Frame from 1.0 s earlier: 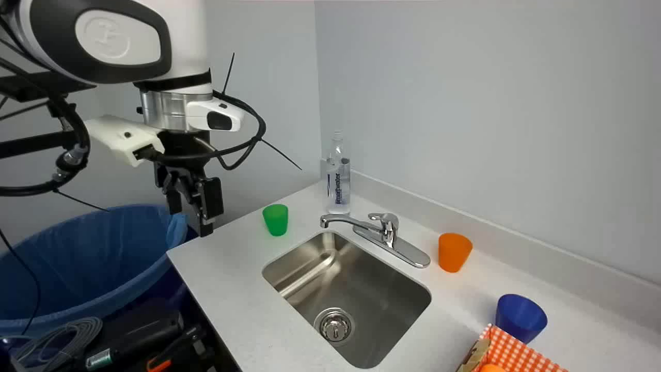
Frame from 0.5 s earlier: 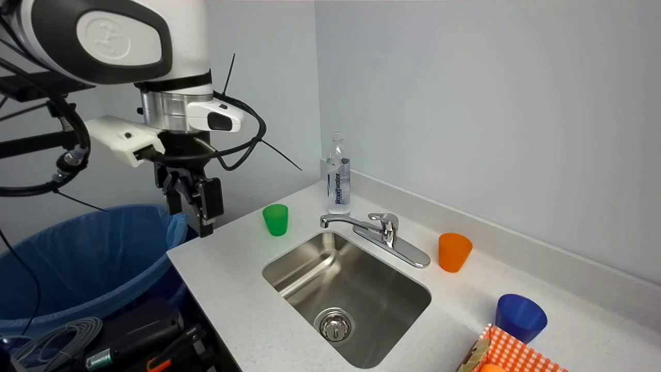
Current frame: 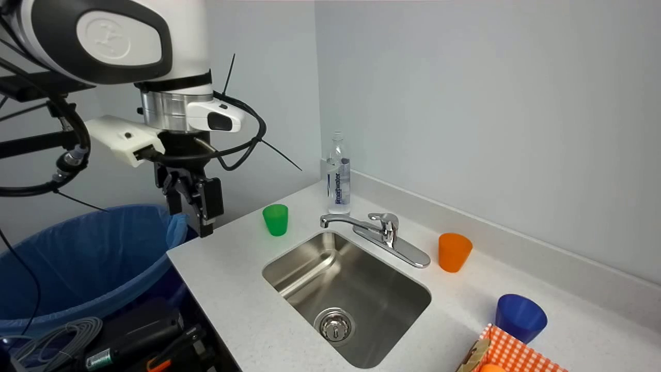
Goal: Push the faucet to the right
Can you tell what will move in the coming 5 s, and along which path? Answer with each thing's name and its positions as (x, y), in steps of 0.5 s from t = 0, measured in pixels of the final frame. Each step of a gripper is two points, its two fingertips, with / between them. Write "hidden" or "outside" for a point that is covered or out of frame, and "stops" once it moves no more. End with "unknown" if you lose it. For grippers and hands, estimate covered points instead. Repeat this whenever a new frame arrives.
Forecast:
black robot gripper: (176, 212)/(206, 235) (176, 212)/(206, 235) (176, 212)/(206, 235) (186, 210)/(216, 231) (197, 209)/(226, 228) (208, 207)/(237, 225) (237, 198)/(263, 214) (266, 188)/(288, 203) (287, 187)/(306, 200) (297, 198)/(313, 210) (306, 206)/(315, 213)

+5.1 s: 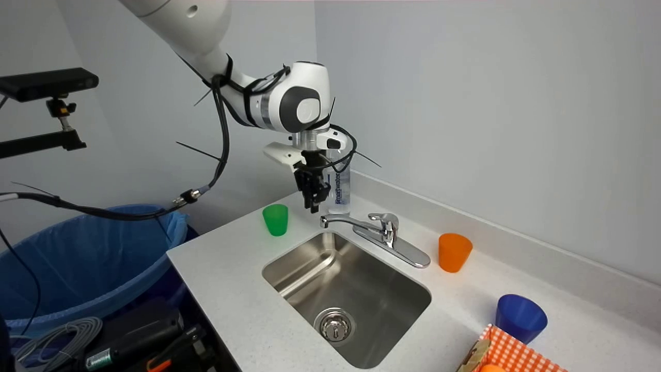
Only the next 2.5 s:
chrome faucet spout: (350, 222) (351, 222) (354, 225) (358, 229) (364, 234) (370, 239)
black robot gripper: (308, 208)/(314, 212) (315, 216)/(317, 218) (322, 223)/(324, 224) (329, 230)/(331, 231) (349, 235)/(351, 237) (369, 240)/(372, 242)

